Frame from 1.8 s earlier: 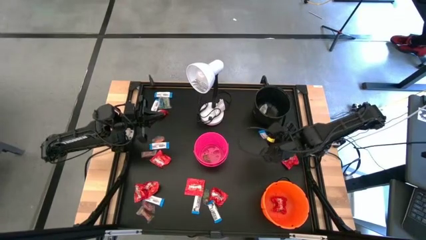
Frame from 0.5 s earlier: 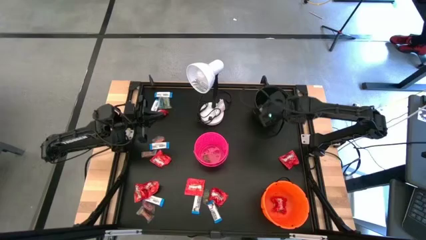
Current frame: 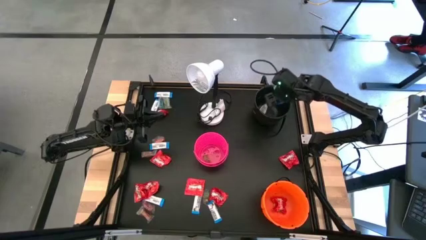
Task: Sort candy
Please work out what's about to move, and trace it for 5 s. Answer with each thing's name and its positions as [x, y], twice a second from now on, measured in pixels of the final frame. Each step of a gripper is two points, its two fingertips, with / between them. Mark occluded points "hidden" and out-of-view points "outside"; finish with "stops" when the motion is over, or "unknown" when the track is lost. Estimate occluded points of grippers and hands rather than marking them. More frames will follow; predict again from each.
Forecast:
red candy packet: [289, 159] [289, 159] [289, 159] [289, 160] [290, 161] [287, 163] [285, 166] [275, 164] [268, 167] [278, 187] [281, 192]
right gripper: [274, 108]/[265, 107] [278, 115]/[270, 118] [284, 129]/[276, 135] [292, 151]/[282, 158] [294, 158]/[284, 165] [290, 161]/[284, 165] [286, 164]/[283, 166] [275, 163]/[273, 165] [269, 165]/[267, 167] [279, 185]/[278, 187] [282, 189]/[282, 192]

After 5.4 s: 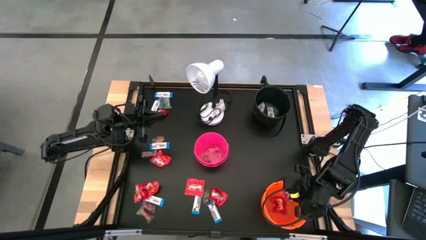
red candy packet: [283, 196] [283, 197] [284, 201] [286, 205] [285, 206] [282, 206] [278, 205] stops
right gripper: [284, 193]/[284, 196] [284, 194]/[284, 197] [285, 197]/[285, 200] [288, 201]/[289, 206] [283, 196]/[290, 208] [277, 191]/[285, 204] [270, 186]/[280, 199] [259, 167]/[269, 180] [252, 154]/[260, 166] [250, 150]/[257, 162] [250, 150]/[257, 162]

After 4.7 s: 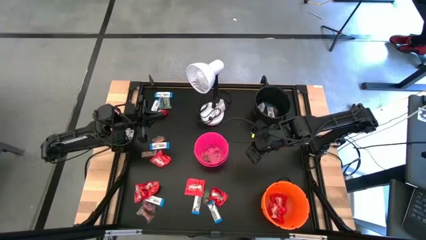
left gripper: [164, 115]/[164, 113] [162, 115]/[162, 113] [157, 107]/[157, 105] [155, 104]/[155, 102] [157, 108]/[157, 106] [160, 113]/[163, 107] [161, 115]/[167, 107] [161, 117]/[169, 107] [160, 118]/[170, 108] [161, 118]/[169, 110] [163, 116]/[166, 112]

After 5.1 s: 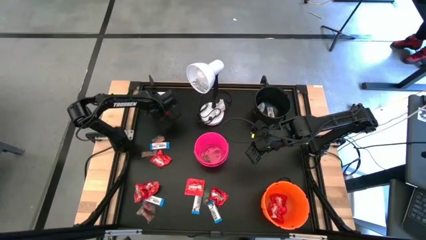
red candy packet: [164, 114] [165, 113] [171, 110] [179, 114] [191, 123] [201, 127] [204, 129] [208, 133] [214, 136] stops
left gripper: [164, 115]/[166, 113] [164, 114]/[166, 111] [170, 111]/[171, 109] [177, 116]/[178, 114] [188, 127]/[189, 124] [199, 131]/[199, 128] [202, 132]/[202, 130] [206, 136]/[206, 133] [211, 140]/[212, 137] stops
right gripper: [250, 150]/[257, 162] [250, 150]/[257, 162] [249, 150]/[257, 162] [247, 148]/[253, 161] [243, 138]/[246, 152] [238, 120]/[235, 134] [235, 128]/[231, 141] [242, 139]/[237, 151] [253, 148]/[246, 160] [245, 161]/[239, 172] [234, 165]/[232, 169]

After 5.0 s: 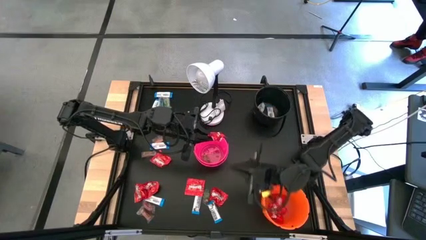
red candy packet: [216, 137] [215, 138] [219, 139] [224, 139] [227, 140] [228, 142] [230, 140] [250, 159] [274, 184] [283, 194] [288, 202]
left gripper: [213, 140]/[213, 137] [212, 141]/[212, 138] [215, 142]/[216, 139] [220, 143]/[221, 140] [223, 144]/[224, 141] [225, 145]/[225, 142] [224, 146]/[224, 139] [218, 144]/[217, 135] [210, 141]/[209, 131] stops
right gripper: [234, 165]/[232, 169] [247, 146]/[246, 150] [247, 141]/[246, 148] [245, 140]/[244, 151] [233, 136]/[230, 151] [227, 137]/[226, 147] [231, 140]/[230, 143] [251, 159]/[250, 161] [274, 182]/[274, 185] [282, 192]/[282, 195] [287, 199]/[287, 201]

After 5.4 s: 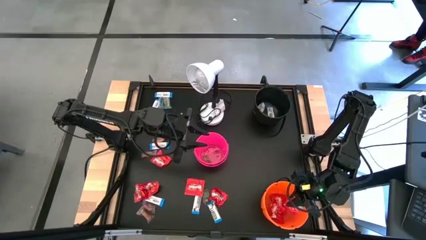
red candy packet: [292, 207] [294, 205] [296, 203] [296, 203] [296, 204] [274, 203] stops
left gripper: [208, 145]/[209, 135] [208, 145]/[209, 135] [208, 145]/[210, 135] [208, 145]/[210, 135] [208, 145]/[210, 134] [211, 146]/[212, 135] [197, 135]/[197, 125] [182, 125]/[182, 114] [170, 115]/[174, 105] [162, 105]/[170, 99] [158, 99]/[169, 97]
right gripper: [290, 204]/[291, 207] [292, 202]/[293, 204] [294, 199]/[295, 202] [294, 199]/[294, 201] [292, 198]/[295, 202] [281, 186]/[283, 196] [278, 177]/[280, 189] [276, 169]/[278, 181] [271, 148]/[269, 159] [261, 121]/[255, 132] [253, 108]/[247, 120]

